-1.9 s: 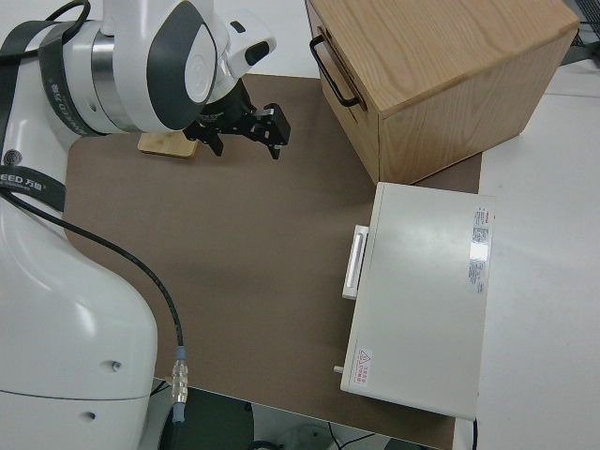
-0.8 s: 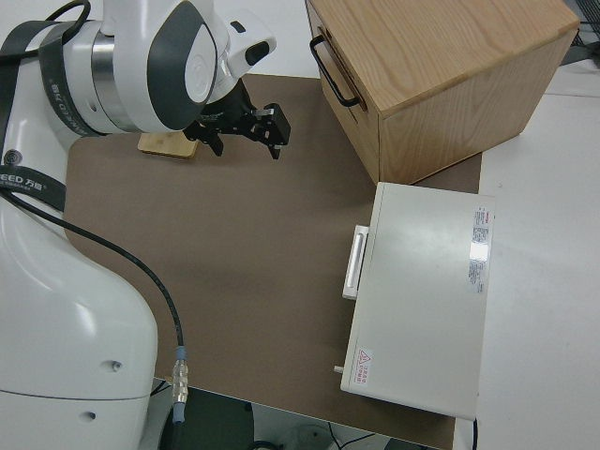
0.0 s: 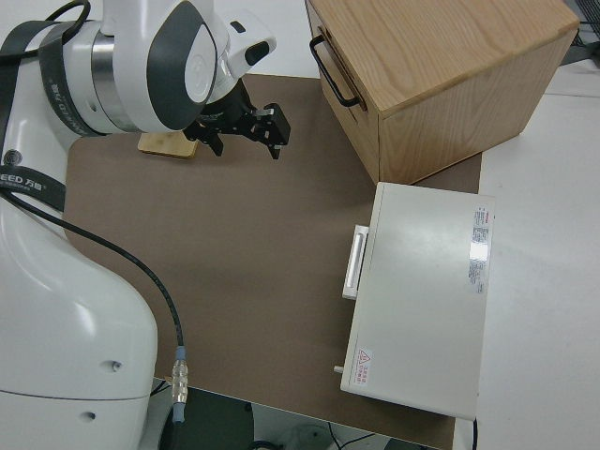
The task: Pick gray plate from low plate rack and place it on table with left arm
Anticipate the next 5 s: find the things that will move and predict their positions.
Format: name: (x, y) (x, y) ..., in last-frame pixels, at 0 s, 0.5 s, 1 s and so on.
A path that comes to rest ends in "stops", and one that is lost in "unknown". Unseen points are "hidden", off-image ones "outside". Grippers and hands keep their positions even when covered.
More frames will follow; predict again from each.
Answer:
gray plate: hidden hidden hidden hidden hidden hidden hidden (22, 251) (28, 252) (34, 253) (37, 253)

